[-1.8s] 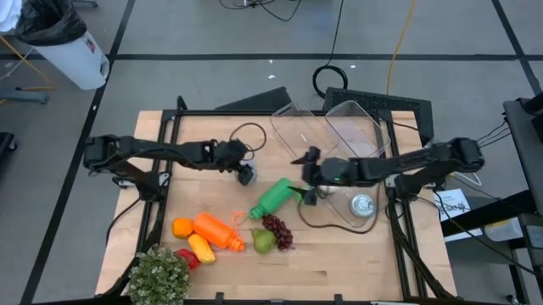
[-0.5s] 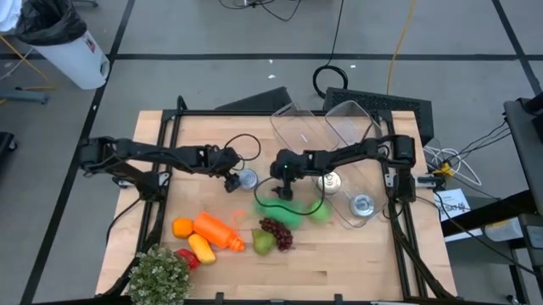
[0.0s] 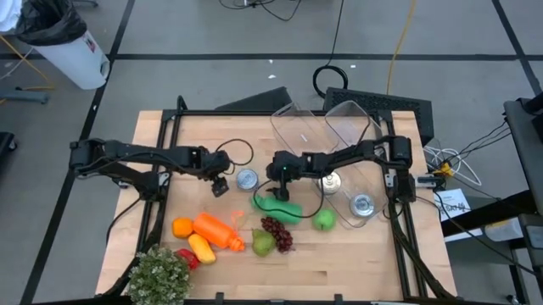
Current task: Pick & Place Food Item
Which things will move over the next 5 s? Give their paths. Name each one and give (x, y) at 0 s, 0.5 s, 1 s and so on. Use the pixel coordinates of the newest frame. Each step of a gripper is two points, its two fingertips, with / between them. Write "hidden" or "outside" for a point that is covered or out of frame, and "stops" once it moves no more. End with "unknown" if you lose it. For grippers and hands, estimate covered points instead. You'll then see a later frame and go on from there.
small tin can: (247, 180) (247, 179) (254, 177) (253, 177) (252, 176) (250, 177) (250, 179) (251, 180) (253, 181) (257, 179) (259, 172)
robot's left gripper: (219, 169)/(225, 181) (233, 173)/(238, 185) (242, 170)/(246, 182) (244, 170)/(247, 183) (245, 171)/(247, 185) (244, 172)/(246, 185) (244, 175)/(246, 188) (245, 175)/(247, 188) (249, 179)/(250, 192) (263, 174)/(264, 187) (264, 167)/(267, 180)
robot's right gripper: (265, 189)/(266, 172) (263, 186)/(263, 169) (259, 189)/(259, 172) (257, 187)/(257, 173) (255, 186)/(254, 171) (255, 185)/(254, 171) (257, 187)/(254, 171) (260, 184)/(256, 170) (263, 184)/(257, 172) (263, 182)/(258, 170) (264, 175)/(261, 163)

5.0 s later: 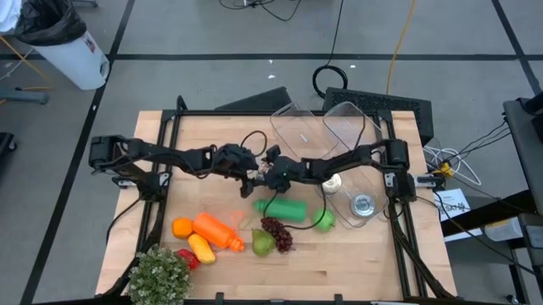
small tin can: (259, 172) (265, 172) (262, 179) (258, 185) (252, 180) (248, 175) (248, 176) (249, 179) (250, 180) (255, 176) (272, 168)
robot's left gripper: (264, 167)/(267, 180) (271, 161)/(273, 175) (271, 159)/(274, 173) (270, 153)/(273, 168) (258, 139)/(264, 156) (249, 140)/(256, 156) (239, 154)/(242, 170) (248, 160)/(246, 176) (252, 166)/(247, 180) (248, 169)/(247, 175) (268, 159)/(268, 167)
robot's right gripper: (264, 175)/(261, 163) (269, 175)/(266, 164) (264, 178)/(262, 167) (261, 191)/(260, 177) (253, 187)/(258, 169) (252, 183)/(256, 165) (275, 176)/(279, 158) (287, 177)/(291, 158) (289, 180)/(292, 161) stops

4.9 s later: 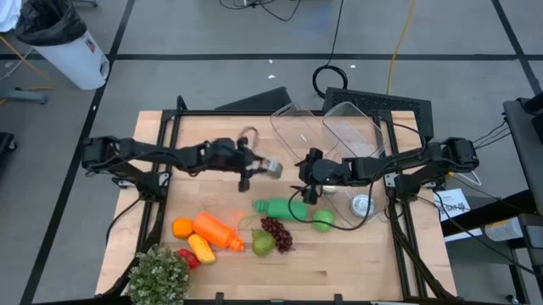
small tin can: (271, 168) (273, 169) (275, 170) (296, 173) (325, 180) hidden hidden (354, 192) (351, 190) stops
wide silver can: (362, 206) (362, 206) (362, 206) (362, 206) (362, 207) (362, 208) (359, 211) (356, 213) stops
robot's left gripper: (267, 162)/(267, 170) (268, 163)/(269, 171) (269, 165)/(269, 173) (265, 155)/(268, 177) (264, 155)/(268, 175) (263, 153)/(268, 173) (263, 153)/(268, 172) (263, 154)/(267, 173) (263, 154)/(267, 173) (262, 154)/(267, 173) (264, 170)/(265, 190)
robot's right gripper: (291, 185)/(294, 166) (280, 181)/(283, 163) (277, 174)/(279, 166) (293, 174)/(294, 166) (360, 195)/(362, 190) (367, 208)/(370, 203) (355, 217)/(356, 211) (357, 218)/(362, 205) (359, 204)/(364, 190) (350, 205)/(353, 190) (318, 199)/(318, 182)

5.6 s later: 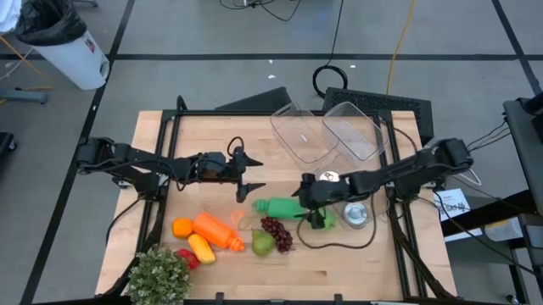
green bottle: (281, 208) (276, 209) (271, 209) (278, 208) (284, 207) (284, 204) (284, 199) (284, 191) (317, 144) (350, 121) (358, 123)
green apple: (323, 219) (323, 219) (323, 219) (323, 219) (323, 220) (326, 221) (332, 223) (336, 227) (333, 228) (329, 227) (328, 226)
robot's right gripper: (294, 216)/(292, 199) (292, 218)/(290, 202) (292, 214)/(290, 200) (291, 207)/(289, 201) (294, 205)/(293, 200) (299, 215)/(294, 194) (297, 214)/(294, 195) (293, 203)/(291, 189) (327, 152)/(335, 139) (357, 136)/(368, 128) (359, 140)/(370, 130)

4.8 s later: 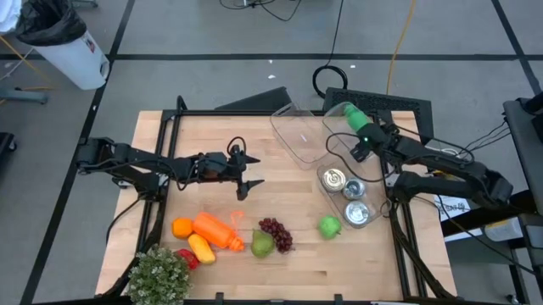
robot's right gripper: (361, 139)/(371, 131) (358, 140)/(370, 130) (357, 139)/(369, 129) (357, 138)/(370, 129) (357, 138)/(372, 128) (356, 129)/(372, 120) (352, 138)/(368, 131) (356, 136)/(373, 129) (361, 134)/(378, 128) (356, 132)/(372, 126) (351, 135)/(367, 128)

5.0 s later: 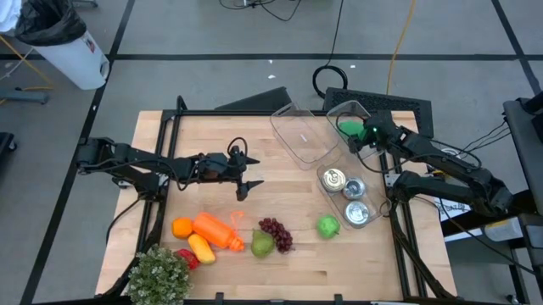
green bottle: (354, 130) (353, 130) (352, 130) (360, 131) (353, 134) (345, 137) stops
orange bottle: (218, 231) (218, 231) (218, 231) (218, 231) (218, 231) (218, 231) (218, 231) (218, 231) (217, 233) (227, 214) (258, 162)
robot's left gripper: (260, 162)/(264, 181) (260, 162)/(264, 181) (260, 162)/(264, 181) (260, 162)/(264, 181) (260, 162)/(264, 181) (260, 162)/(264, 180) (242, 198)/(239, 218) (237, 226)/(231, 247) (242, 233)/(236, 250) (245, 219)/(241, 228) (269, 167)/(269, 168)
robot's right gripper: (351, 135)/(367, 128) (350, 130)/(366, 124) (343, 129)/(358, 119) (351, 133)/(365, 124) (354, 135)/(371, 126) (345, 127)/(361, 117) (333, 143)/(342, 130) stops

